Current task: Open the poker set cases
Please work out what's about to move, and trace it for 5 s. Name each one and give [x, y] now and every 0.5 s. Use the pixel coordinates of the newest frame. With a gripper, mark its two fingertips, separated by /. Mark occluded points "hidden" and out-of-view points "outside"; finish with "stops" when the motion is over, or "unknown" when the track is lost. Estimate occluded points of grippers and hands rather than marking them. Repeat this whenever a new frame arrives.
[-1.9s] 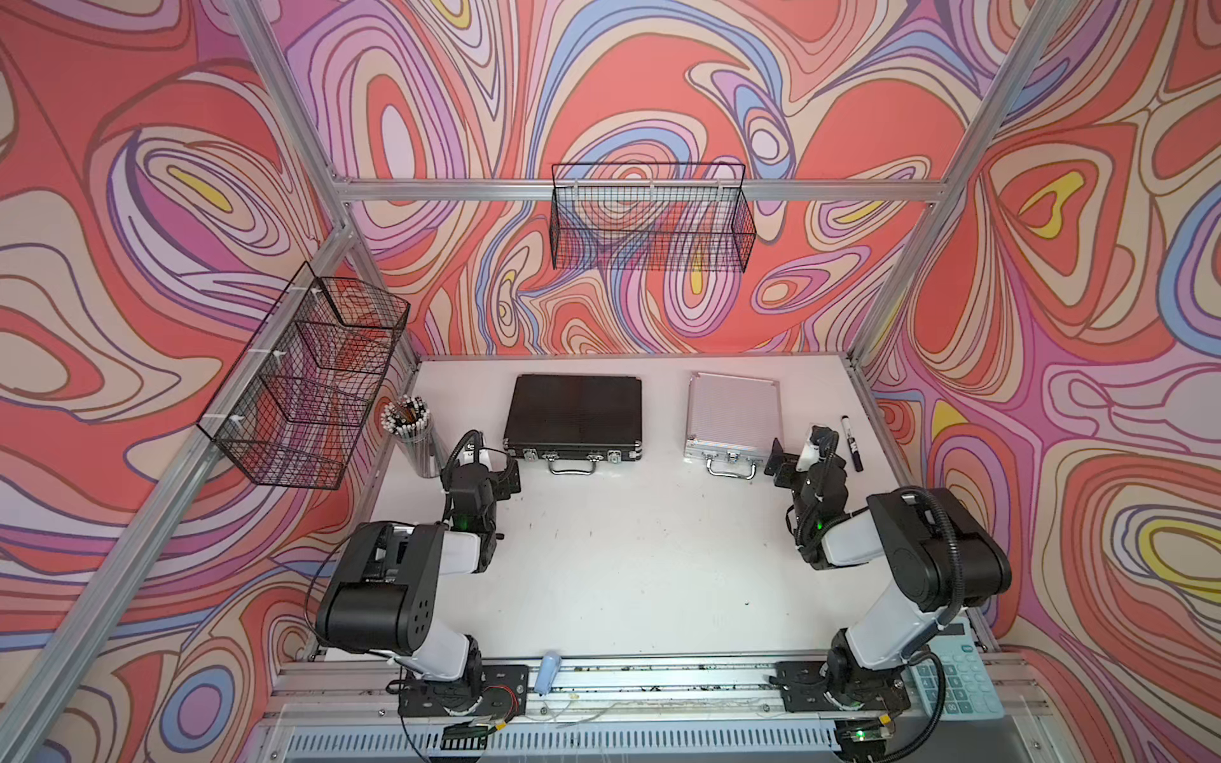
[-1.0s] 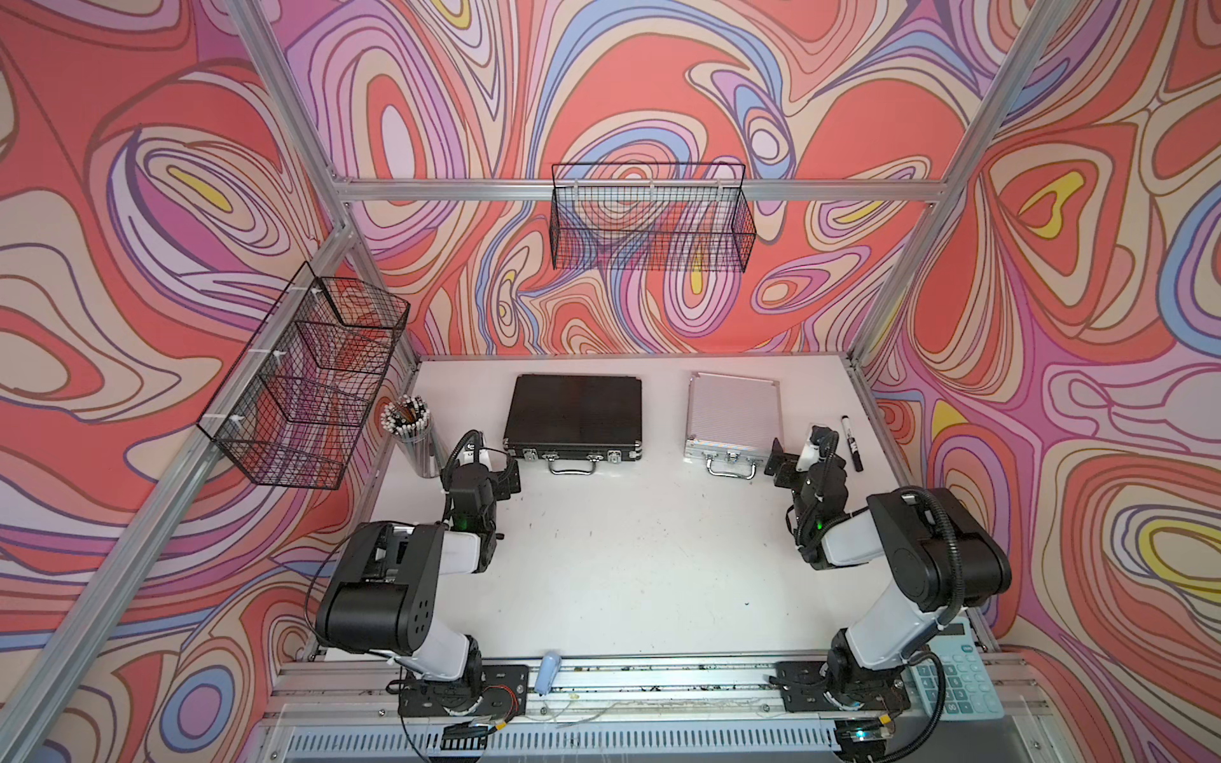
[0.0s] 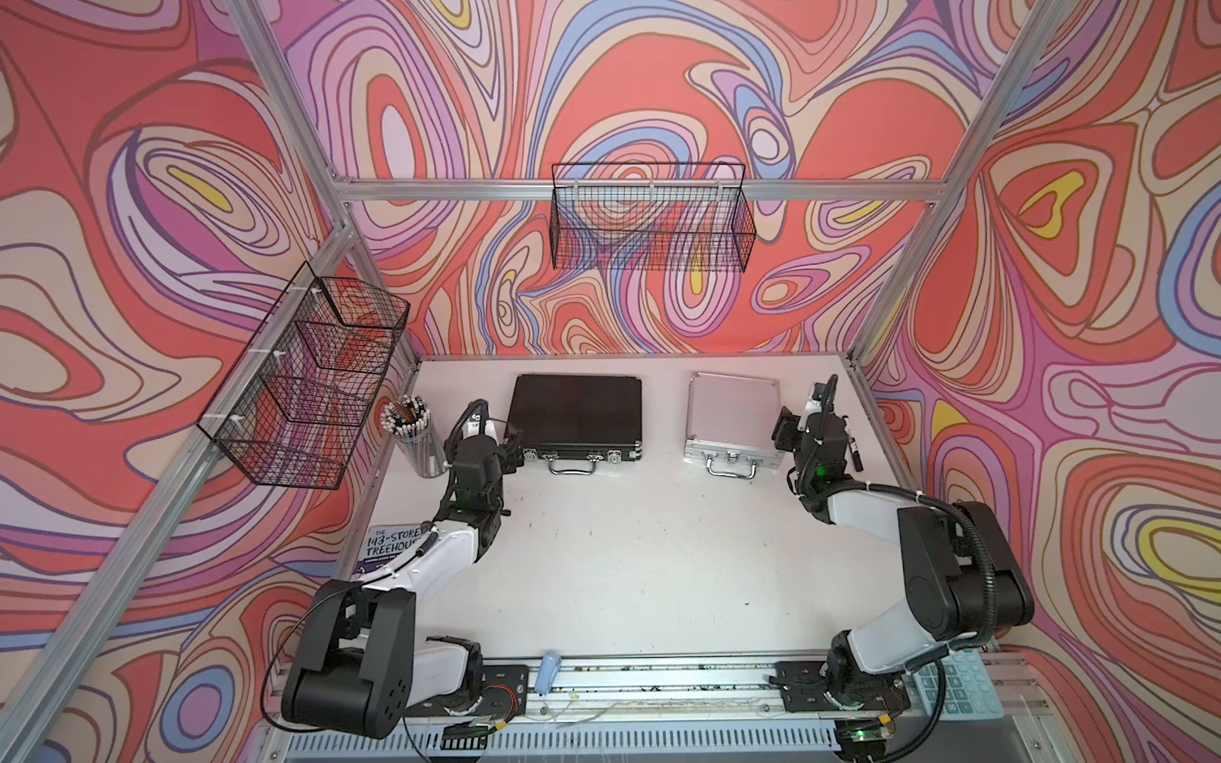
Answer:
robot's left gripper: [465, 431]/[509, 427] [599, 374]/[637, 381] [668, 393]/[703, 396] [682, 420]/[711, 420] [678, 439]/[701, 438] [671, 442]/[698, 442] [653, 425]/[683, 434] [654, 450]/[682, 466] [656, 455]/[683, 470] [693, 463]/[717, 483] [701, 473]/[723, 494]
robot's right gripper: [784, 409]/[815, 415] [777, 385]/[807, 397] [775, 412]/[802, 428] [753, 408]/[775, 421] [740, 413]/[761, 422] [749, 404]/[774, 415] [771, 417]/[789, 427] [737, 469]/[757, 481] [731, 466]/[745, 477] stops

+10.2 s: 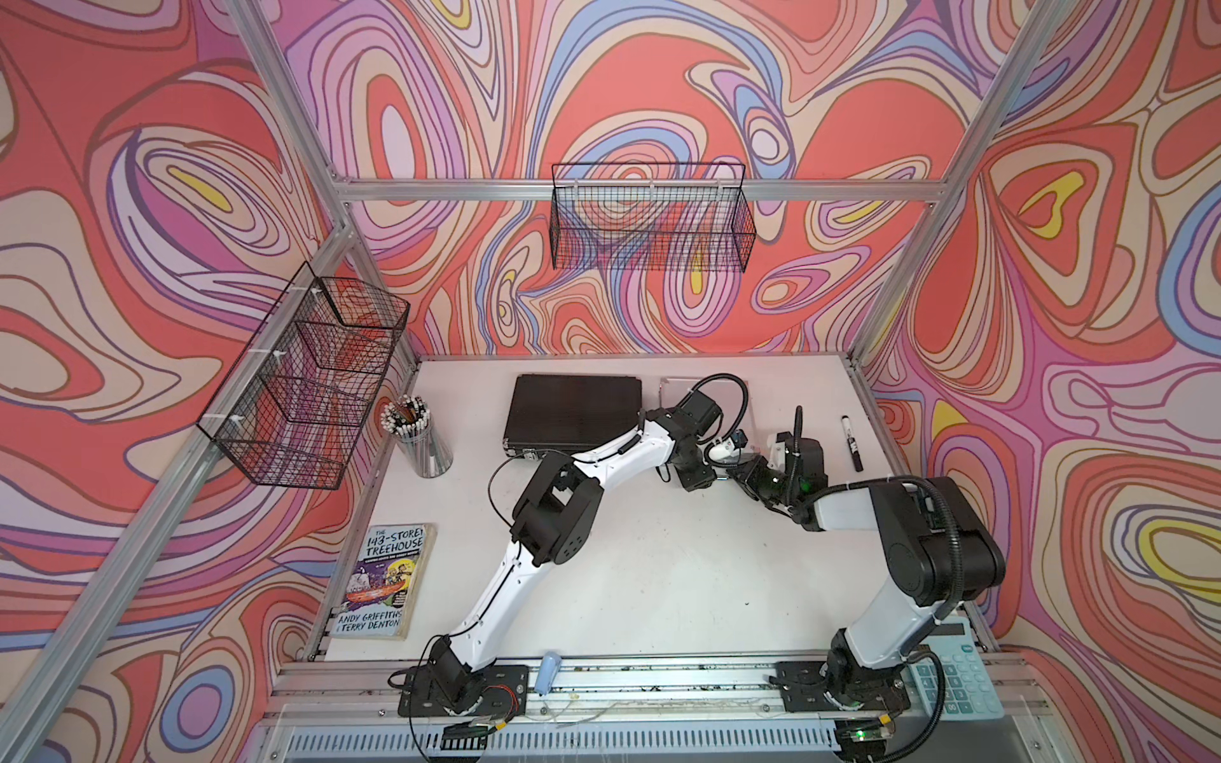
robot's left gripper: [698, 466]/[707, 485] [700, 478]/[702, 483] [705, 482]/[706, 484] [718, 479]/[719, 481] [728, 475]/[729, 477] [737, 463]/[738, 465] [737, 474]/[739, 475] [731, 485]/[737, 488] [744, 470]/[748, 472] [719, 473]/[731, 478] [705, 465]/[718, 473]
robot's right gripper: [728, 470]/[729, 471] [727, 470]/[729, 471] [740, 461]/[747, 468] [749, 465]/[755, 474] [746, 473]/[752, 484] [742, 468]/[748, 479] [746, 478]/[750, 487] [742, 480]/[745, 489] [736, 477]/[737, 484] [735, 484]/[735, 491] [735, 485]/[735, 495]

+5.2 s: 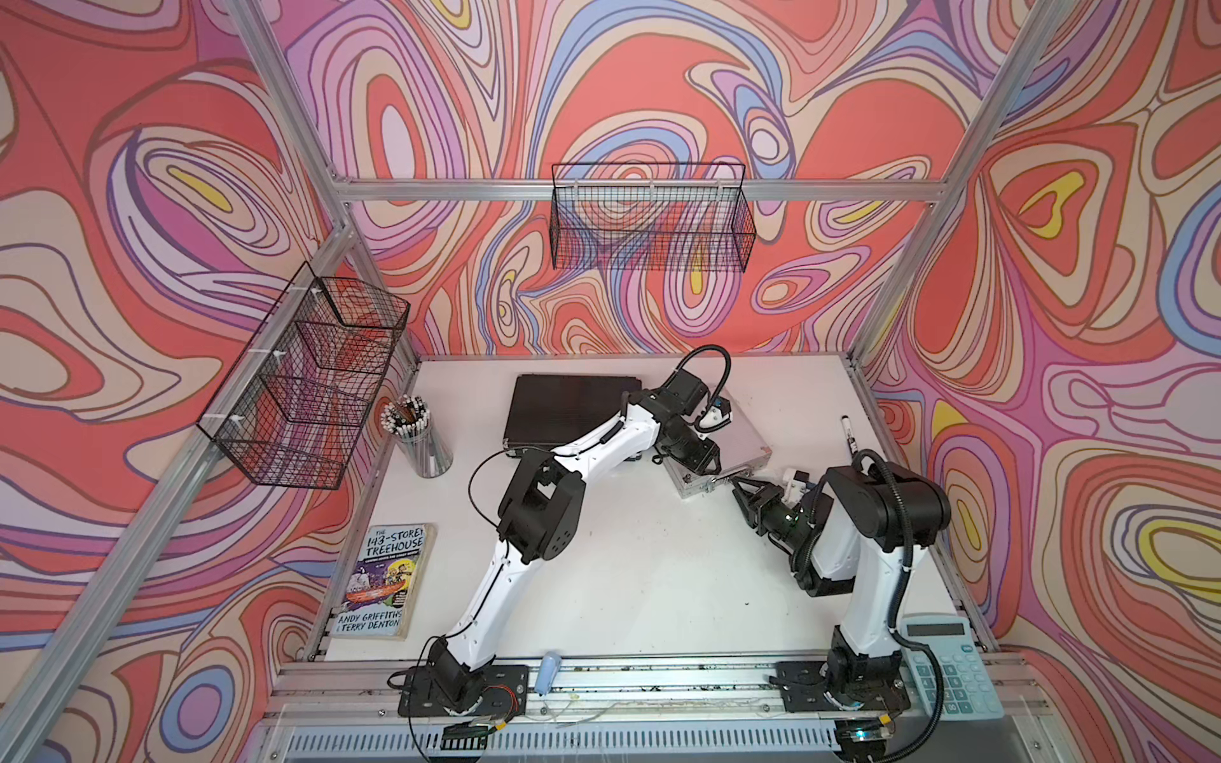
robot's left gripper: [705, 463]/[718, 471] [697, 439]/[709, 444] [696, 450]/[706, 455] [691, 461]/[701, 466] [695, 463]/[705, 468] [706, 468]/[718, 476] [714, 468]/[727, 479] [708, 476]/[721, 488] stops

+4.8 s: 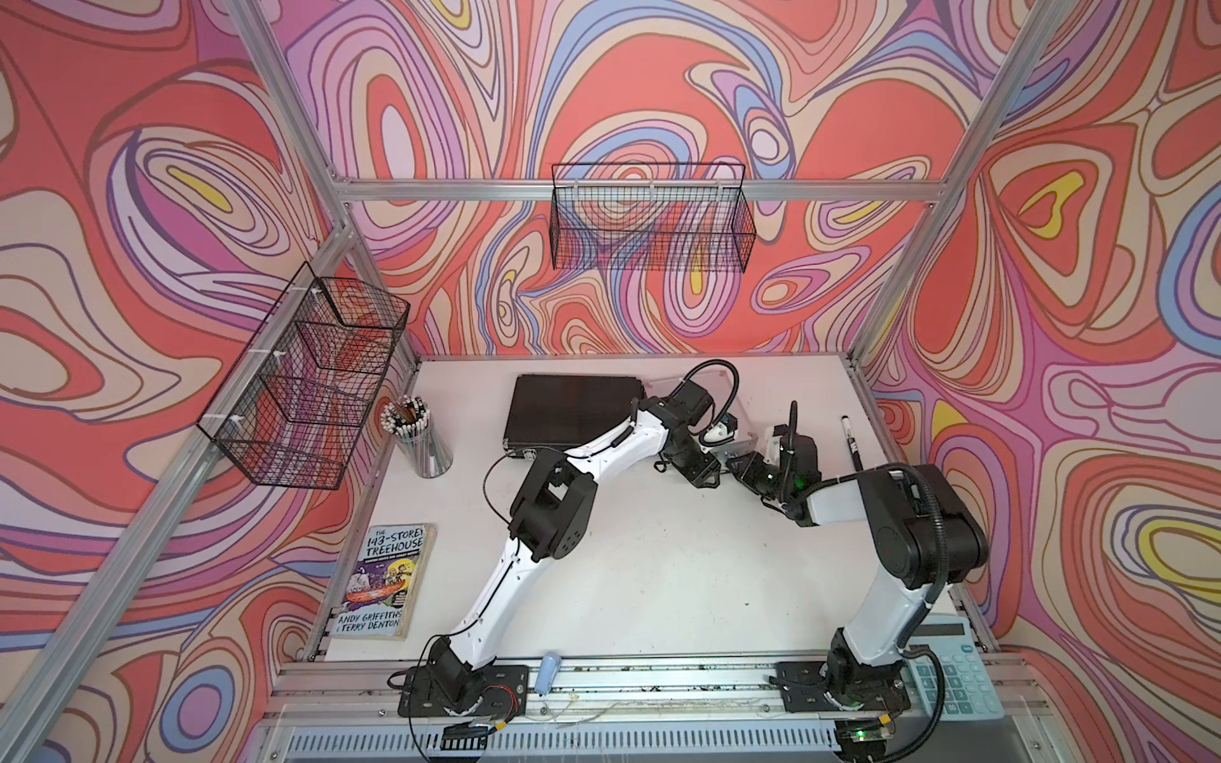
robot's left gripper: [703, 473]/[717, 485] [711, 455]/[723, 468] [704, 463]/[716, 476] [700, 473]/[711, 486] [698, 472]/[707, 484] [713, 478]/[714, 479] [723, 474]/[724, 476] [736, 473]/[738, 475] [741, 470]/[742, 471] [740, 463]/[742, 464] [739, 460]/[741, 461]
robot's right gripper: [727, 463]/[732, 467] [728, 465]/[730, 467] [732, 468]/[734, 470] [731, 468]/[733, 470] [731, 468]/[732, 470] [742, 466]/[743, 468] [770, 465]/[777, 475] [763, 470]/[769, 484] [740, 470]/[743, 481] [740, 456]/[741, 464] [738, 455]/[738, 459]

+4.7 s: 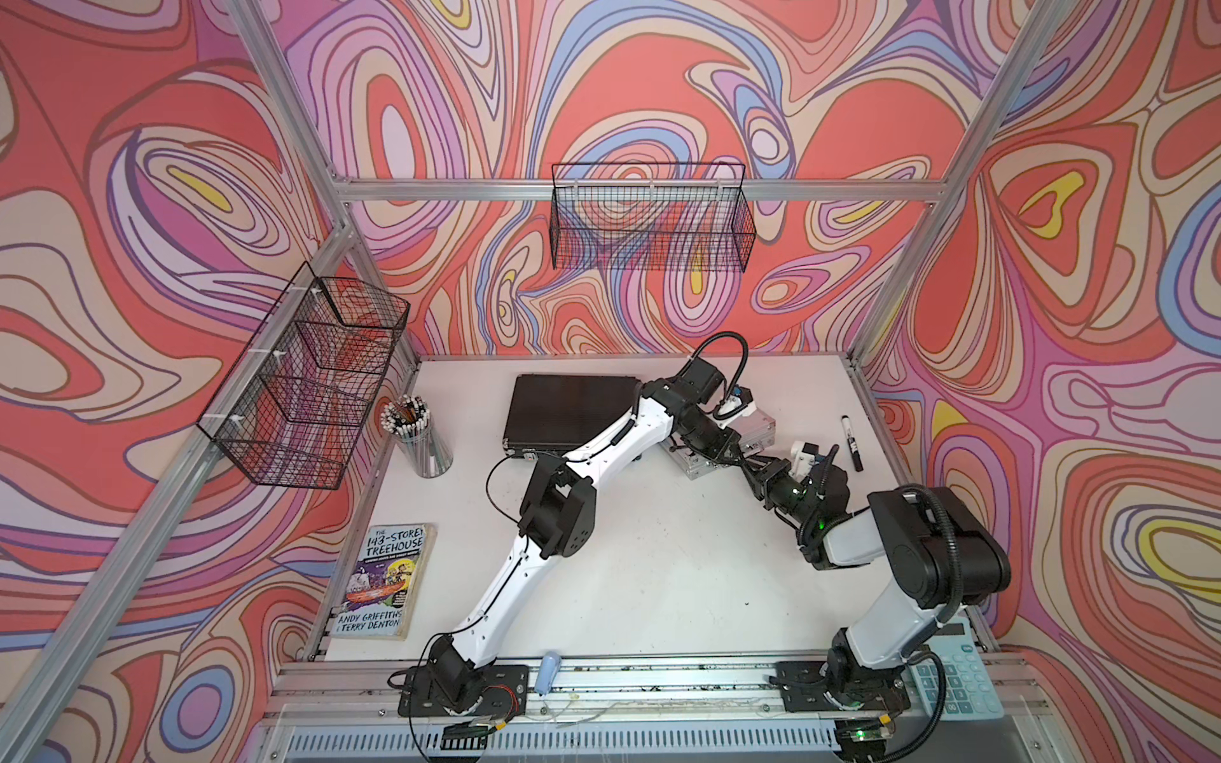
silver poker case: [712, 420] [712, 418] [710, 416] [708, 414] [708, 415] [709, 420] [708, 430] [707, 442] stops
robot's left gripper: [740, 462]/[742, 463] [739, 460]/[741, 461] [737, 457]/[739, 458] [737, 455]/[739, 456] [738, 455]/[740, 456] [737, 463]/[739, 463] [737, 469]/[738, 470] [731, 494]/[733, 495] [731, 497]/[733, 498] [729, 500]/[735, 504] [724, 497]/[741, 509]
robot's right gripper: [740, 455]/[740, 461] [737, 454]/[737, 461] [734, 452]/[734, 458] [734, 451]/[734, 453] [737, 452]/[736, 453] [739, 459]/[739, 461] [738, 466]/[738, 470] [767, 458]/[772, 468] [760, 478]/[767, 493] [749, 483]/[755, 495] [744, 480]/[745, 482]

